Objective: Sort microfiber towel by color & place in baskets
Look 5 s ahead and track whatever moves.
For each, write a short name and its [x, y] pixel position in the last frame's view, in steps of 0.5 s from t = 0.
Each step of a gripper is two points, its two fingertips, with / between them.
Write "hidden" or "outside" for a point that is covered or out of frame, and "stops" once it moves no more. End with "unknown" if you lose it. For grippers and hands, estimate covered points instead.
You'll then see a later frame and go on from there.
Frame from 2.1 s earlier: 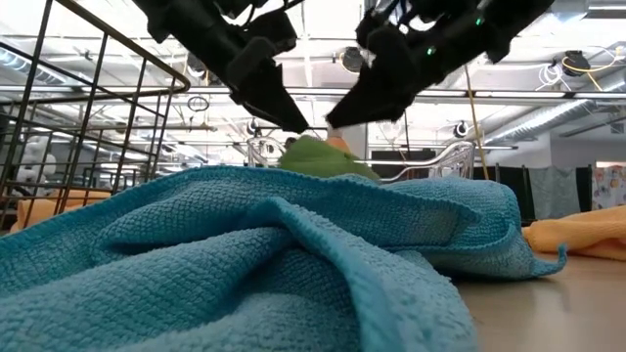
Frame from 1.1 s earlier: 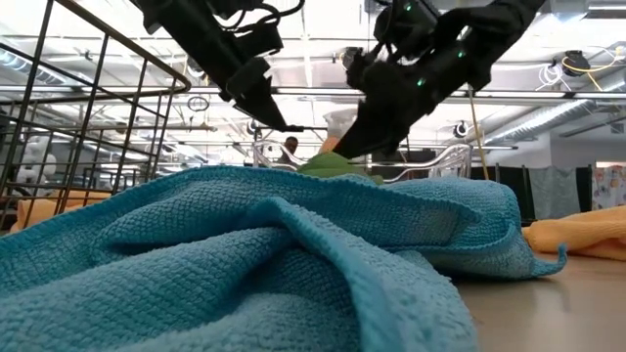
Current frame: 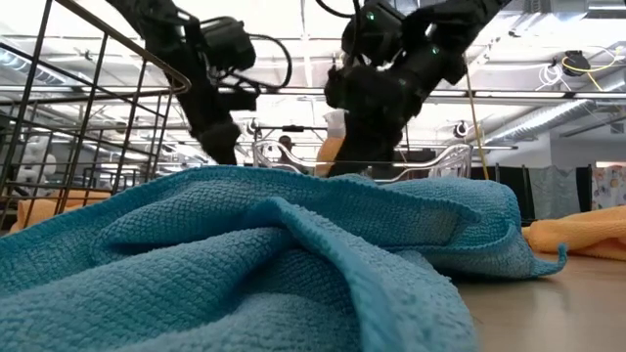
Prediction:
green microfiber towel: hidden hidden hidden hidden hidden [245, 186] [247, 138] [251, 74] [248, 59] [222, 77] [228, 82]
robot's left gripper: [229, 167]/[233, 174] [223, 173]/[235, 176] [220, 170]/[249, 173] [227, 190]/[252, 195] [236, 195]/[249, 198] [246, 181]/[247, 181] [245, 107]/[245, 107] [249, 33]/[249, 33] [247, 15]/[247, 15] [234, 27]/[234, 27] [245, 32]/[244, 32]
robot's right gripper: [326, 178]/[326, 178] [345, 170]/[345, 170] [351, 174]/[351, 174] [349, 173]/[349, 173] [344, 169]/[344, 169] [345, 168]/[345, 168] [314, 88]/[314, 88] [279, 44]/[285, 51] [286, 60]/[293, 67] outside/[315, 11] [271, 14]/[276, 47]

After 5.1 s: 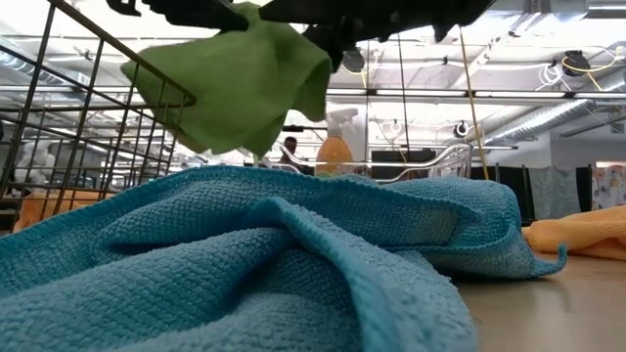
green microfiber towel: [231, 82] [235, 66] [280, 63] [331, 47] [331, 22] [325, 23] [317, 21] [309, 18] [307, 20] [313, 18] [325, 35]
robot's left gripper: [248, 27]/[247, 27] [252, 3]/[251, 3] [264, 17]/[259, 13] [258, 48]/[250, 36] outside [284, 5]/[272, 10] [254, 16]/[247, 34] outside outside outside outside
robot's right gripper: [263, 12]/[266, 47] [255, 35]/[252, 50] [283, 39]/[283, 39] [334, 19]/[334, 19] outside outside outside outside [298, 6]/[298, 7] [299, 23]/[300, 26] [334, 27]/[337, 41]

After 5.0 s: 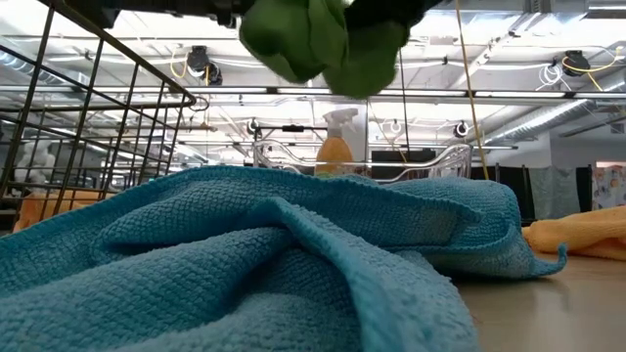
green microfiber towel: [325, 35] [318, 56] [317, 56] [317, 52] [320, 47] [321, 48] [320, 51] [327, 56] [328, 66] [324, 77] [322, 84]
robot's left gripper: outside [299, 33]/[299, 32] [292, 33]/[293, 33] [291, 20]/[291, 20] [294, 19]/[295, 18] [295, 22]/[296, 22] [295, 23]/[296, 23] [297, 38]/[298, 38] [300, 51]/[300, 50] [296, 59]/[297, 59] [296, 59]/[297, 59]
robot's right gripper: [334, 27]/[337, 41] outside [302, 19]/[315, 29] [279, 29]/[295, 38] [289, 64]/[300, 58] [291, 58]/[295, 55] [289, 81]/[297, 75] [308, 45]/[308, 44] [368, 52]/[369, 53] [369, 55]/[378, 61] [297, 36]/[329, 43]

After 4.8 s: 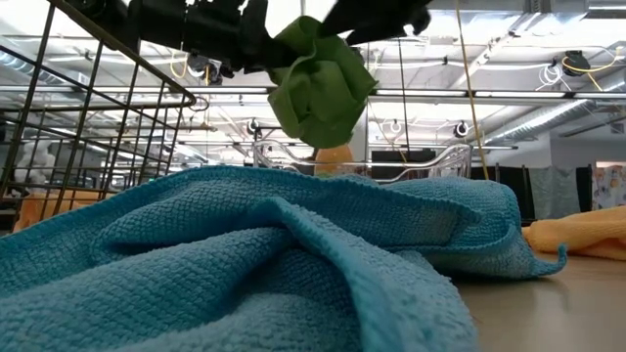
green microfiber towel: [322, 84] [319, 82] [324, 76] [336, 67] [332, 54] [329, 52] [332, 57] [336, 56] [341, 53] [346, 49] [344, 66]
robot's left gripper: [296, 60]/[297, 59] [297, 57]/[298, 56] [300, 53]/[300, 53] [300, 50]/[298, 37] outside [304, 51]/[307, 25] [315, 53]/[313, 30] [298, 40]/[297, 15] [321, 48]/[322, 22] [329, 42]/[329, 40] [325, 72]/[325, 70]
robot's right gripper: [321, 34]/[346, 42] [292, 66]/[315, 70] [313, 72]/[314, 72] [336, 61]/[336, 61] [334, 44]/[334, 44] [324, 28]/[324, 28] [322, 27]/[322, 27] [336, 39]/[336, 39] [329, 30]/[329, 30] [335, 35]/[338, 32] [396, 69]/[399, 73]

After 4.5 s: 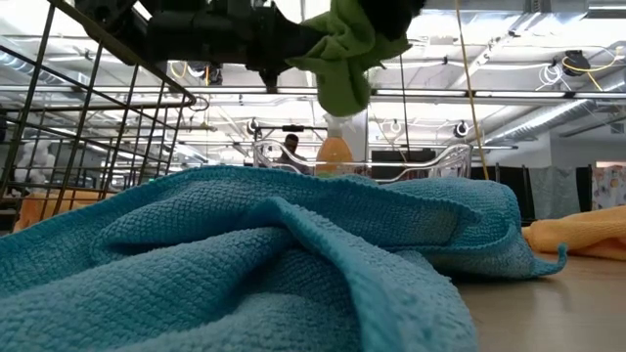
green microfiber towel: [346, 49] [344, 66] [341, 83] [338, 98] [358, 128] [373, 149] [384, 163] [387, 167] [382, 176] [378, 179] [382, 178]
robot's left gripper: [329, 42]/[329, 40] [325, 72]/[325, 70] [324, 78]/[324, 76] [323, 84]/[323, 83] [321, 90]/[322, 82] [314, 77]/[314, 59] [296, 72]/[291, 54] [295, 70]/[290, 51] [295, 71]/[289, 53] stops
robot's right gripper: [335, 35]/[338, 32] [396, 69]/[399, 73] outside/[353, 10] [326, 87]/[333, 91] [354, 118]/[355, 118] [396, 149]/[396, 150] [403, 149]/[402, 155] [416, 104]/[414, 114] [409, 168]/[409, 168] [411, 195]/[411, 194] [361, 140]/[362, 141]

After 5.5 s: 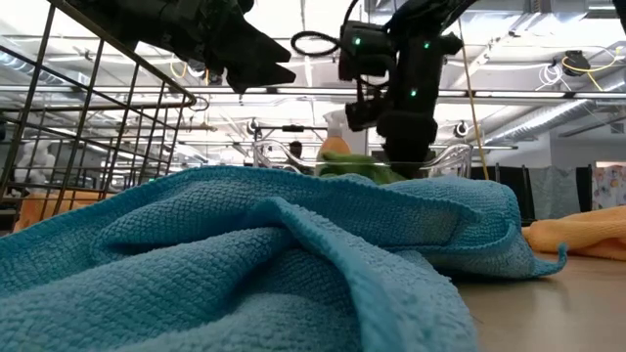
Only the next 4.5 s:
orange microfiber towel: [65, 211] [65, 211] [65, 211] [65, 211] [65, 211] [65, 211] [65, 211] [65, 211] [65, 211] [99, 210]
robot's left gripper: [293, 75]/[287, 57] [293, 75]/[287, 57] [293, 74]/[287, 57] [291, 81]/[286, 66] [280, 104]/[278, 93] [218, 143]/[223, 139] [179, 171]/[182, 168] [161, 183]/[167, 182] [156, 210]/[158, 214] [176, 227]/[176, 228]
robot's right gripper: [394, 199]/[395, 199] [400, 122]/[401, 128] [352, 180]/[353, 180] [357, 193]/[358, 193] [376, 134]/[376, 134] [392, 142]/[392, 142] [386, 119]/[386, 119] [375, 110]/[375, 109] stops

